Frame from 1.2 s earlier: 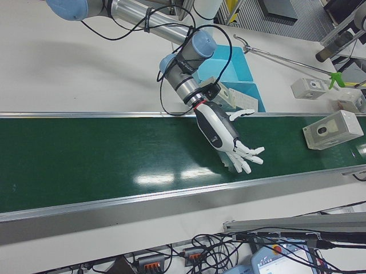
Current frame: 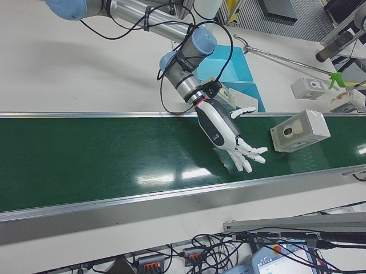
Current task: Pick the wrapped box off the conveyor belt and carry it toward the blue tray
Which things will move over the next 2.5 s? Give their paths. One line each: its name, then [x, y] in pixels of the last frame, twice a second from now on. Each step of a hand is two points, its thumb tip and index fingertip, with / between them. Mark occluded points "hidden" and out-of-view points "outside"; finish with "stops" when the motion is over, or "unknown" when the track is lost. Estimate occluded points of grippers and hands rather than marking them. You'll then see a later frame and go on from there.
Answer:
plastic-wrapped white box: [300, 131] [289, 132] [277, 131] [262, 126] [263, 103] [265, 76]
white five-fingered robot hand: [256, 108]/[267, 149] [256, 107]/[268, 150] [256, 107]/[269, 150] [255, 108]/[269, 146] [246, 92]/[268, 115] [247, 67]/[267, 85]
human hand: outside outside outside outside [347, 92]/[345, 87] [343, 86]/[343, 79]

